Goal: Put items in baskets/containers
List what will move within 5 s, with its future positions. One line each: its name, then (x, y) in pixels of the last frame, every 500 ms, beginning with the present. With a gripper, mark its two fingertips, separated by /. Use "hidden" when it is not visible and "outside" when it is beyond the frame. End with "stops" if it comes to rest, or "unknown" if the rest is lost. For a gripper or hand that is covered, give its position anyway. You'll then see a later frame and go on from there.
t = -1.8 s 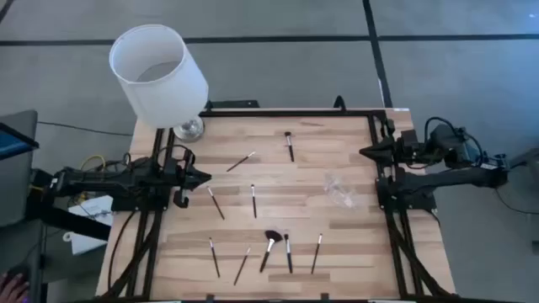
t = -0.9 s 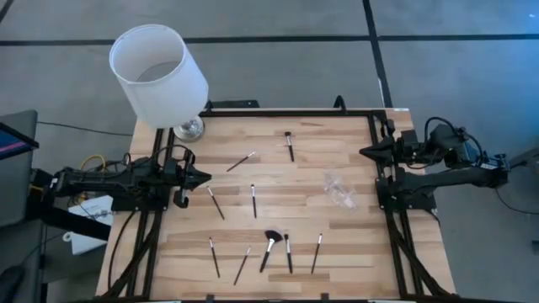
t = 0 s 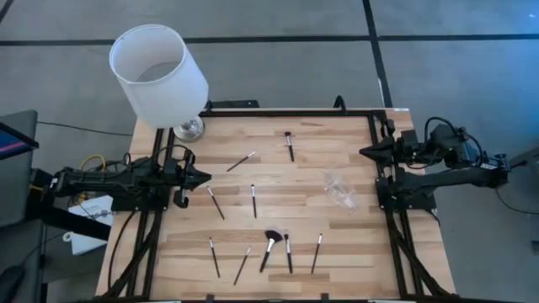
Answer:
robot's left gripper: (212, 176)/(212, 178) (212, 176)/(212, 178) (212, 176)/(212, 178) (212, 176)/(212, 178) (212, 176)/(211, 178) (210, 174)/(210, 175) (214, 151)/(217, 157) (225, 155)/(228, 162) (228, 156)/(232, 162) (233, 155)/(236, 161) (238, 158)/(241, 164)
robot's right gripper: (358, 152)/(358, 152) (358, 152)/(358, 152) (358, 152)/(358, 152) (358, 152)/(358, 152) (358, 152)/(358, 152) (358, 152)/(358, 152) (358, 152)/(358, 152) (358, 152)/(358, 152) (354, 147)/(354, 147) (312, 151)/(312, 149) (284, 144)/(290, 138)

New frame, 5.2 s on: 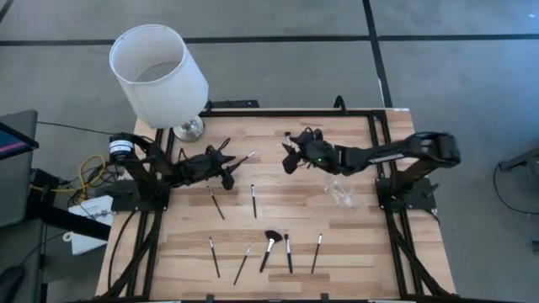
thin makeup brush: (241, 162) (241, 162) (240, 160) (242, 164) (244, 170) (243, 170) (244, 171) (244, 172) (251, 170) (280, 164) (309, 163)
robot's left gripper: (237, 158)/(240, 164) (237, 158)/(241, 163) (239, 163)/(240, 164) (244, 168)/(244, 168) (245, 170)/(245, 170) (244, 170)/(244, 171) (245, 171)/(245, 171) (246, 173)/(246, 175) (246, 165)/(247, 171) (236, 162)/(236, 168) (235, 164)/(236, 170)
robot's right gripper: (282, 143)/(288, 138) (276, 142)/(281, 138) (265, 153)/(269, 148) (254, 173)/(256, 161) (247, 174)/(248, 165) (249, 170)/(250, 164) (250, 170)/(250, 166) (252, 172)/(252, 171) (264, 168)/(263, 167) (289, 166)/(288, 165) (312, 152)/(312, 152)

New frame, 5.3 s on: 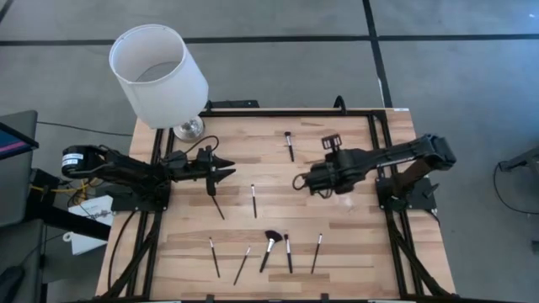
robot's right gripper: (334, 159)/(334, 159) (340, 166)/(340, 166) (346, 157)/(346, 157) (347, 160)/(346, 159) (345, 161)/(343, 160) (345, 162)/(343, 159) (345, 165)/(346, 162) (294, 150)/(296, 147) (282, 139)/(291, 134) (283, 145)/(292, 142) (285, 144)/(291, 143)

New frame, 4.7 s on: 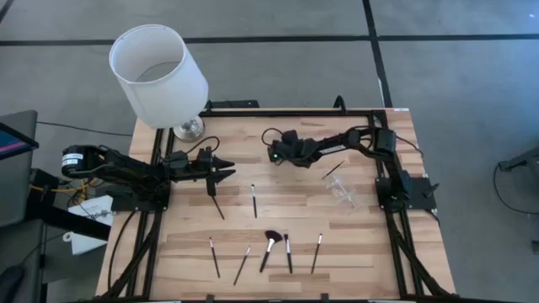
thick makeup brush: hidden hidden hidden (313, 162) (324, 170) (321, 174) (314, 177) (307, 179) (299, 176) (292, 172) (285, 168)
robot's left gripper: (235, 165)/(236, 171) (235, 165)/(236, 171) (235, 165)/(236, 171) (235, 165)/(236, 171) (235, 165)/(236, 170) (248, 170)/(247, 177) (275, 171)/(275, 177) (281, 169)/(281, 174) (281, 168)/(281, 173) stops
robot's right gripper: (283, 145)/(292, 143) (288, 145)/(289, 145) (276, 141)/(277, 140) (304, 153)/(306, 151) (321, 167)/(323, 166) (319, 172)/(322, 171) (310, 174)/(312, 173) (302, 177)/(305, 175) (288, 169)/(290, 168) (286, 167)/(288, 166) (280, 168)/(282, 166)

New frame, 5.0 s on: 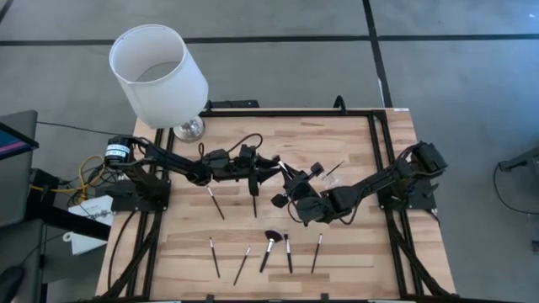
thick makeup brush: (285, 168) (285, 168) (285, 168) (285, 168) (286, 169) (292, 172) (306, 175) (322, 178) (330, 176) (331, 179) (337, 184)
robot's left gripper: (280, 164)/(281, 170) (280, 160)/(280, 166) (280, 161)/(281, 167) (280, 163)/(280, 165) (280, 163)/(280, 164) (288, 168)/(288, 170) (303, 174)/(304, 175) (322, 175)/(323, 177) (327, 173)/(327, 175) stops
robot's right gripper: (280, 168)/(282, 166) (278, 174)/(280, 172) (279, 167)/(281, 165) (278, 167)/(281, 165) (282, 176)/(290, 168) (319, 173)/(329, 164) (325, 158)/(334, 151) stops

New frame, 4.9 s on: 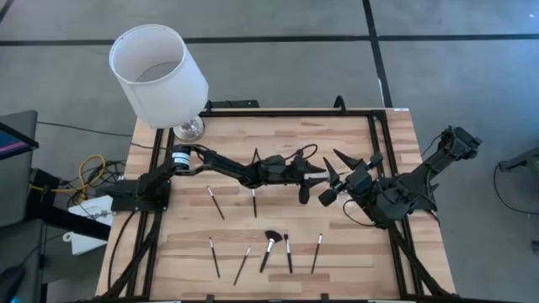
robot's left gripper: (326, 172)/(327, 179) (286, 154)/(286, 163) (230, 168)/(230, 172) (246, 168)/(245, 175) (247, 178)/(246, 188) stops
robot's right gripper: (325, 157)/(333, 150) (325, 169)/(332, 162) (292, 192)/(293, 191) (286, 215)/(288, 210) (306, 244)/(311, 241) (319, 249)/(325, 247) (316, 242)/(321, 240) (316, 239)/(320, 237) (317, 236)/(318, 236) (323, 211)/(323, 211) (343, 188)/(343, 188)

